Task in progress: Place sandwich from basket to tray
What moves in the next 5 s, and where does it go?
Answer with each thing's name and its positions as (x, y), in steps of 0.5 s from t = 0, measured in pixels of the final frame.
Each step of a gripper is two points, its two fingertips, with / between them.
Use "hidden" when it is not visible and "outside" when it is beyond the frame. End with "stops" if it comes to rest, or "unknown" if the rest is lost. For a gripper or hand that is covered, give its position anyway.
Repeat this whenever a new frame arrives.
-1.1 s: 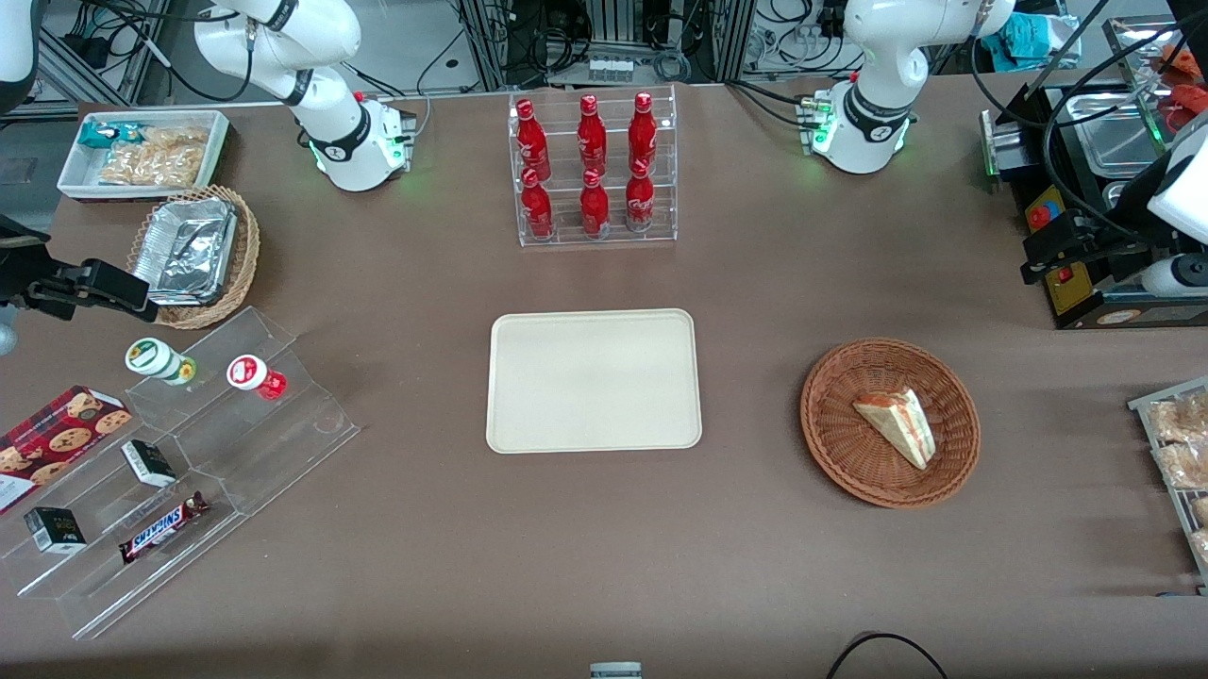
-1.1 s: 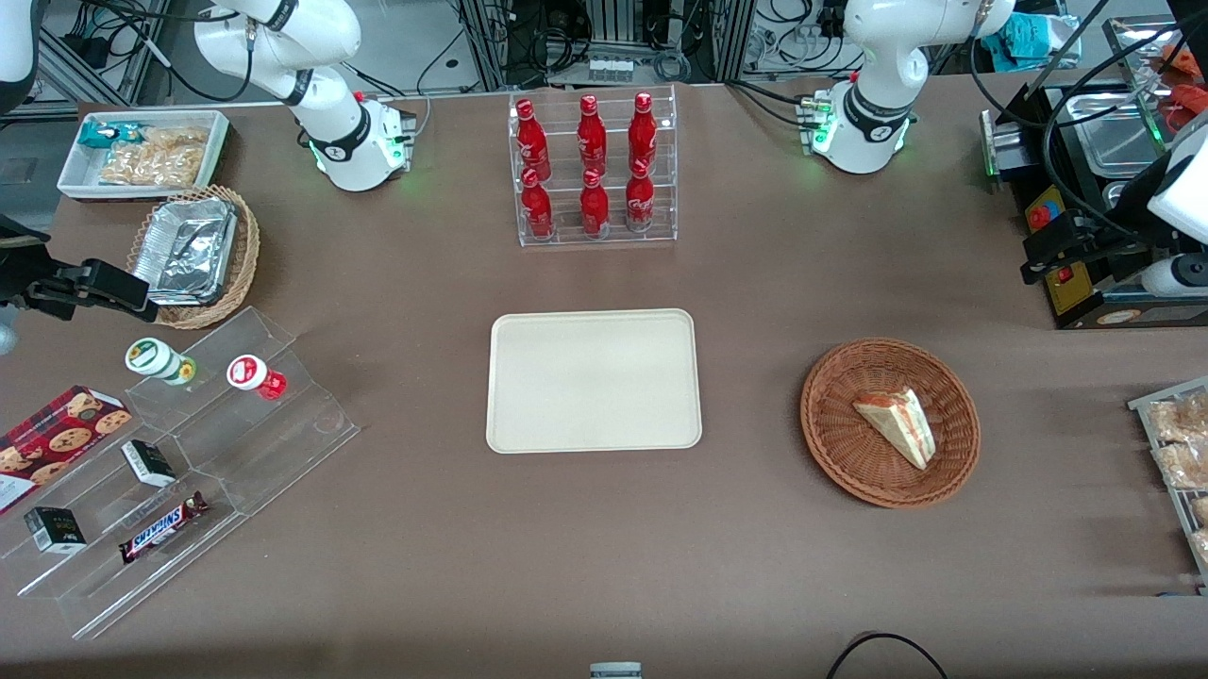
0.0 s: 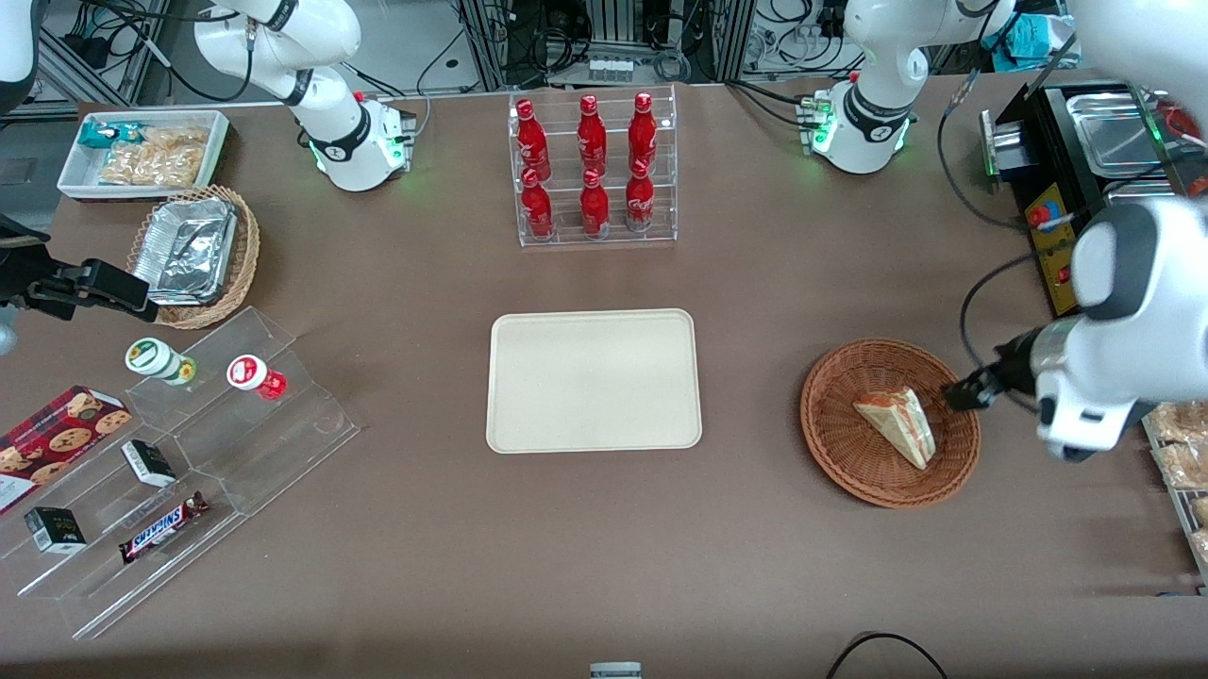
triangular sandwich: (900, 424) (900, 424) (900, 424) (900, 424) (900, 424) (883, 424) (807, 420) (661, 400) (602, 388) stops
gripper: (946, 391)/(995, 355) (892, 448)/(925, 405) (880, 443)/(910, 403) (892, 443)/(922, 401) (893, 436)/(924, 395) (885, 427)/(903, 403) (804, 411)/(815, 403) (646, 368)/(658, 364) (598, 364)/(610, 363) (590, 365)/(612, 364) (626, 367)/(684, 359)

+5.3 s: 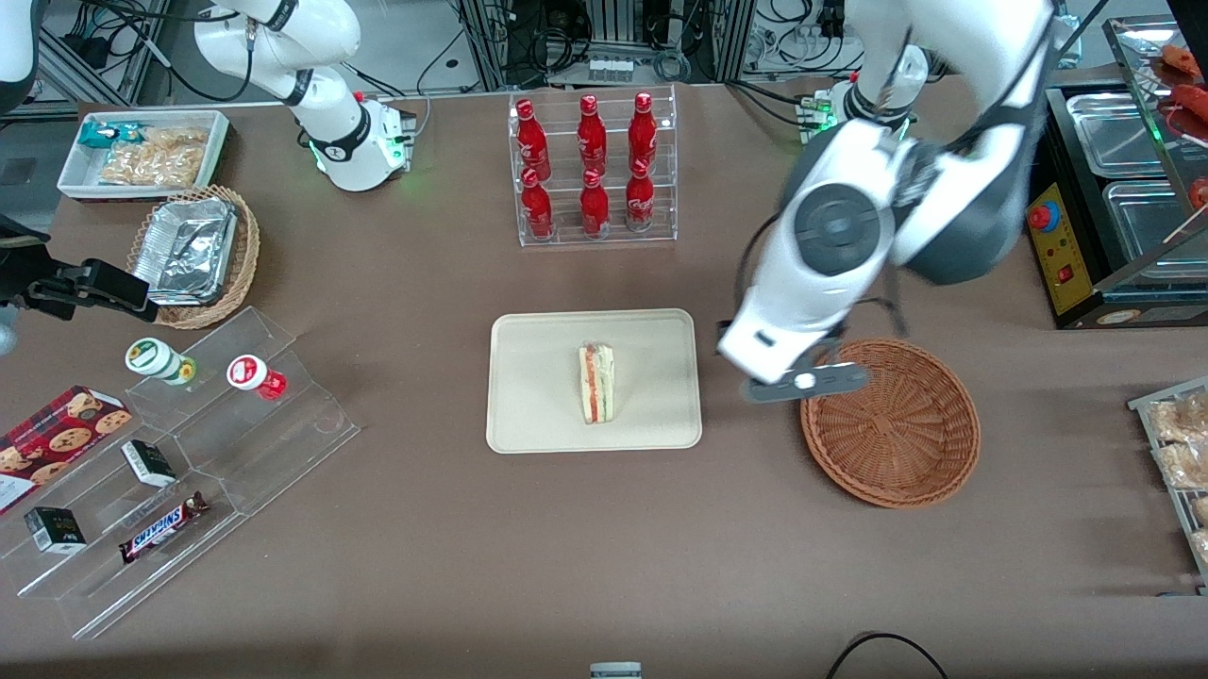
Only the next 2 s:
gripper: (735, 353)/(800, 345) (900, 291)/(975, 279) (975, 263)/(1053, 253) (994, 264)/(1070, 261) (998, 264)/(1076, 261)

